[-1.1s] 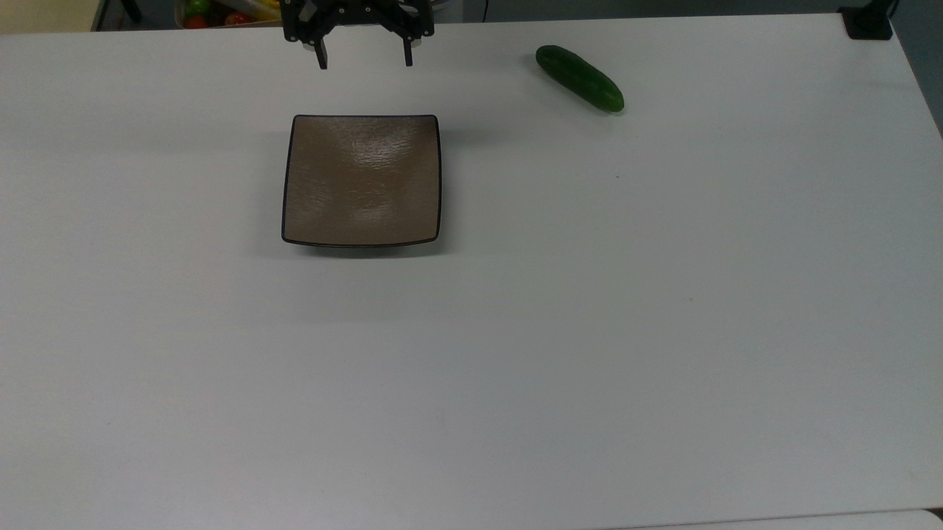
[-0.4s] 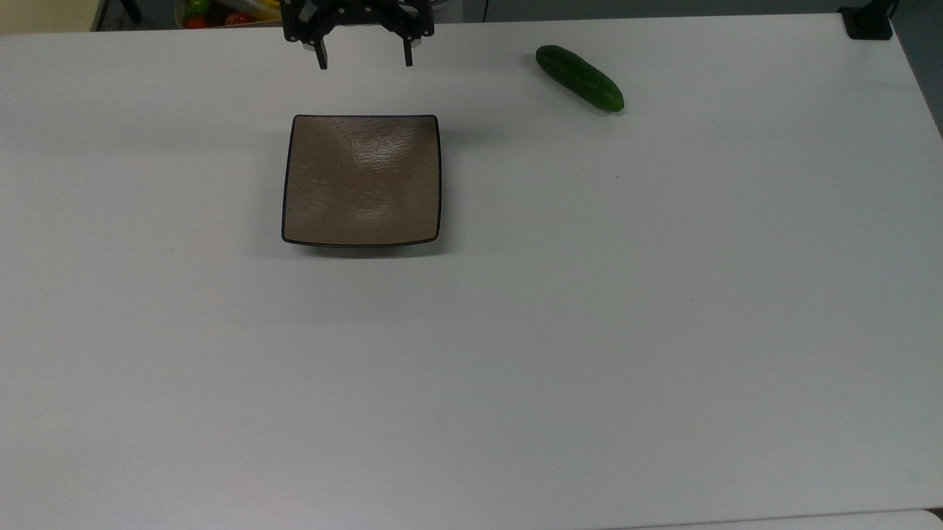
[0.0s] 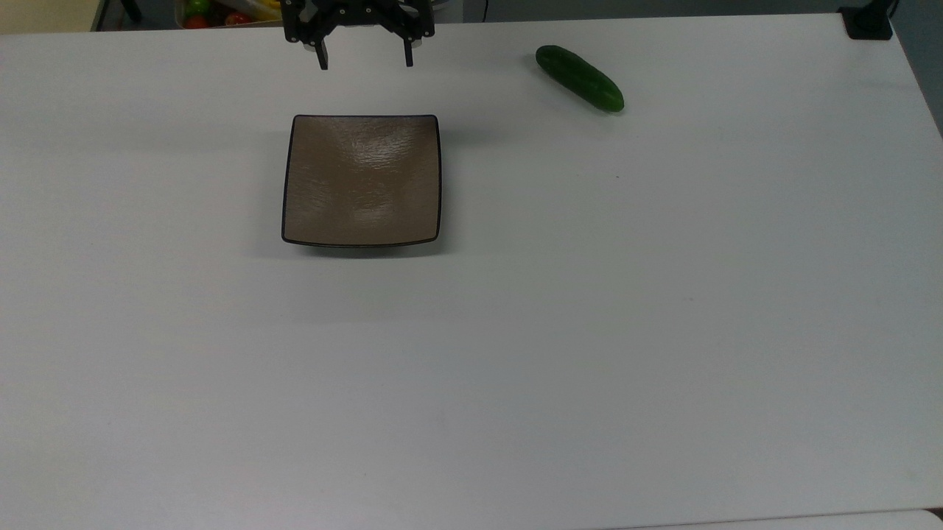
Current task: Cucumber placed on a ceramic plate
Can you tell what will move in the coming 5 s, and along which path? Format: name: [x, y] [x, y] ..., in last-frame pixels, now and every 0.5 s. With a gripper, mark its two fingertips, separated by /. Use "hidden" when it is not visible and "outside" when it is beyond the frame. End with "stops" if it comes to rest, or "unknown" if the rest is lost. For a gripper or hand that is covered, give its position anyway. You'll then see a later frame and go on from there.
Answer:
green cucumber: [579, 78] [579, 78] [579, 78] [579, 78] [579, 78] [579, 78] [579, 78] [581, 76] [583, 75] [578, 81] [531, 103]
gripper: [328, 67]/[405, 62] [359, 50]/[432, 43] [435, 37]/[494, 16] [499, 29]/outside [526, 51]/[563, 18] [552, 67]/[584, 32] [562, 86]/[592, 50] [567, 84]/[581, 67] [568, 84]/[582, 68] [561, 88]/[579, 74] [509, 107]/[534, 96]

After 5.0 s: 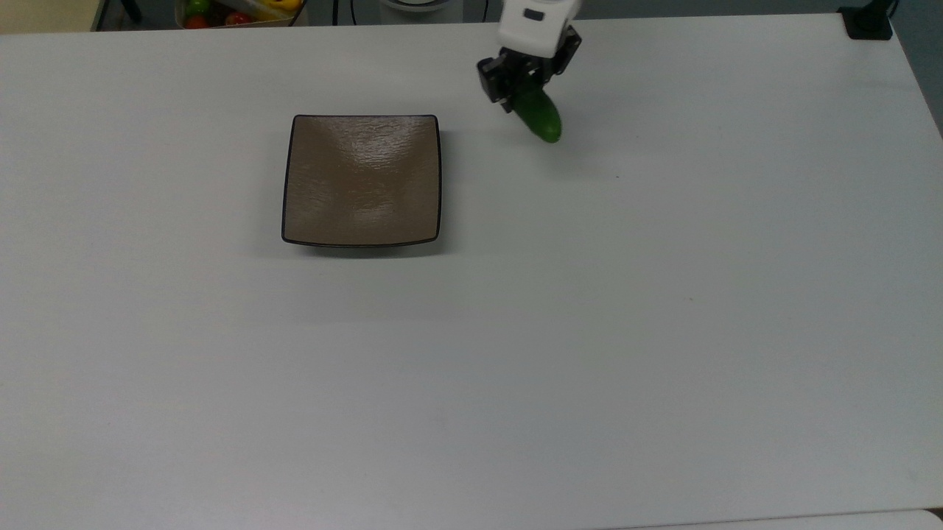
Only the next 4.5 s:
green cucumber: [532, 103] [451, 119] [404, 142] [388, 177] [378, 187] stops
gripper: [509, 107]/[534, 96] [430, 122]/[459, 114] [378, 145]/[408, 139] [366, 167]/[414, 157] [355, 169]/[418, 158] [324, 120]/[399, 118] [310, 72]/[389, 68] stops

